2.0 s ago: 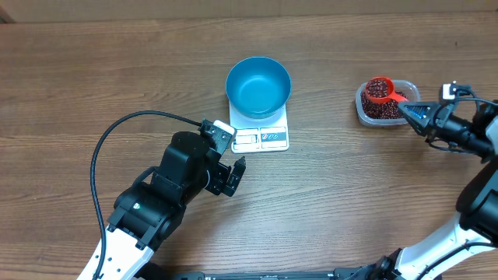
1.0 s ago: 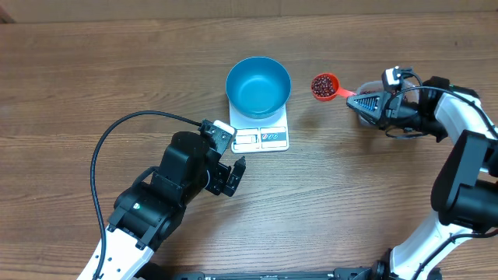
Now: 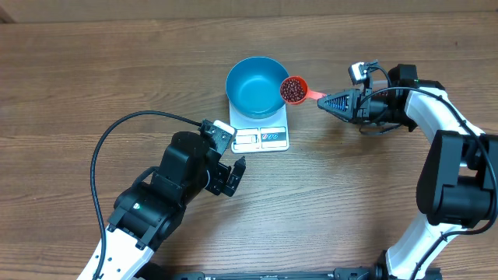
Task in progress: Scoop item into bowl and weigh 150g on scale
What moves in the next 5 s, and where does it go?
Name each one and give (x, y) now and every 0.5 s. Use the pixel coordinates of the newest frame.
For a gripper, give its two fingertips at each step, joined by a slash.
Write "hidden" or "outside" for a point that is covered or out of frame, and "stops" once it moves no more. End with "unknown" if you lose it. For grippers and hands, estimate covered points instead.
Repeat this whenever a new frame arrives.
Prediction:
red measuring scoop: (299, 92) (299, 84) (293, 78) (275, 77) (273, 74) (270, 70) (271, 65) (271, 63) (273, 55) (283, 44) (296, 33)
robot's right gripper: (322, 102)/(322, 102) (322, 95)/(322, 95) (316, 87)/(316, 87) (293, 88)/(293, 88) (291, 88)/(291, 88) (293, 81)/(293, 81) (294, 72)/(294, 72) (294, 72)/(294, 72) (296, 65)/(296, 65) (295, 73)/(295, 73) (317, 51)/(317, 51)

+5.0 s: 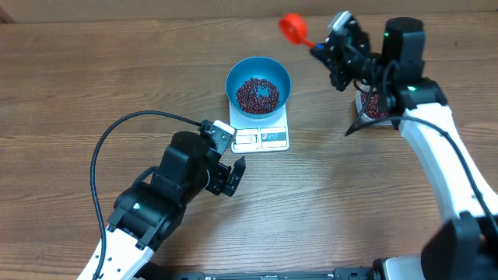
red measuring scoop: (296, 32) hidden hidden (402, 93) (397, 95) (390, 99) (384, 102) (383, 104) (384, 104) (387, 103) (389, 102)
robot's right gripper: (320, 50)/(320, 50) (381, 73)/(381, 72) (406, 102)/(406, 102) (403, 108)/(403, 108) (400, 114)/(400, 114) (388, 117)/(389, 117) (390, 119)/(390, 119) (388, 122)/(388, 122) (382, 117)/(382, 117) (380, 118)/(380, 118) (401, 117)/(401, 117)

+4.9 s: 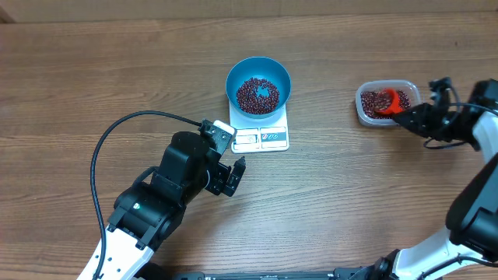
red measuring scoop: (389, 103) (389, 94) (390, 86) (355, 82) (308, 80) (276, 75) (267, 73) (270, 61) (277, 49) (303, 53) (354, 74)
robot's right gripper: (397, 117)/(397, 117) (405, 113)/(405, 113) (403, 104)/(403, 104) (370, 101)/(370, 101) (323, 92)/(323, 92) (292, 86)/(292, 86) (288, 85)/(288, 85) (291, 77)/(291, 77) (302, 64)/(302, 64) (323, 61)/(323, 61) (368, 94)/(368, 94)

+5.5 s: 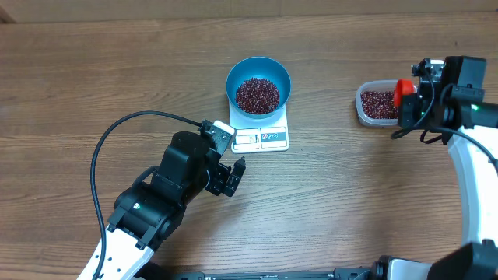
red measuring scoop: (405, 94) (384, 106) (384, 101) (383, 98) (383, 98) (383, 101) (389, 105) (400, 107) (398, 108) (381, 105) (383, 107)
robot's right gripper: (404, 108)/(404, 108) (388, 116)/(390, 116) (387, 108)/(392, 109) (388, 98)/(395, 99) (393, 93)/(393, 93) (392, 97)/(392, 97) (400, 95)/(400, 95) (412, 97)/(412, 97) (400, 107)/(400, 107) (384, 103)/(384, 103) (391, 107)/(391, 107)

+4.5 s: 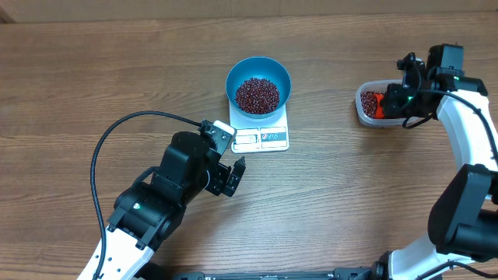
red measuring scoop: (381, 105) (383, 107) (380, 105) (380, 101) (384, 96) (384, 93) (376, 90) (338, 90) (305, 87) (279, 78) (264, 69)
robot's right gripper: (384, 103)/(384, 103) (391, 107)/(391, 107) (385, 107)/(385, 107) (387, 105)/(387, 105) (403, 103)/(403, 103) (402, 104)/(402, 104) (398, 97)/(398, 97) (356, 96)/(356, 96) (325, 92)/(325, 92) (295, 80)/(295, 80) (286, 75)/(286, 75)

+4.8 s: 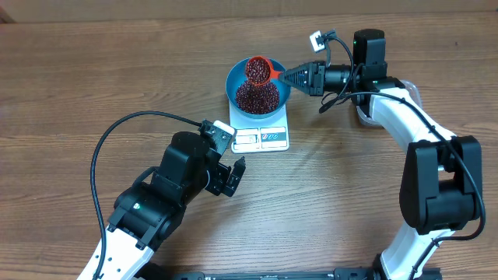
red measuring scoop: (263, 72) (265, 66) (268, 60) (267, 48) (317, 34) (380, 55) (444, 76) (419, 86) (405, 99) (401, 103) (400, 101)
robot's right gripper: (285, 76)/(285, 76) (286, 74)/(286, 74) (289, 68)/(289, 68) (289, 58)/(289, 58) (351, 40)/(351, 40) (434, 46)/(434, 46) (445, 88)/(445, 88) (414, 98)/(414, 98) (413, 104)/(413, 104) (407, 110)/(407, 110) (409, 104)/(409, 104)

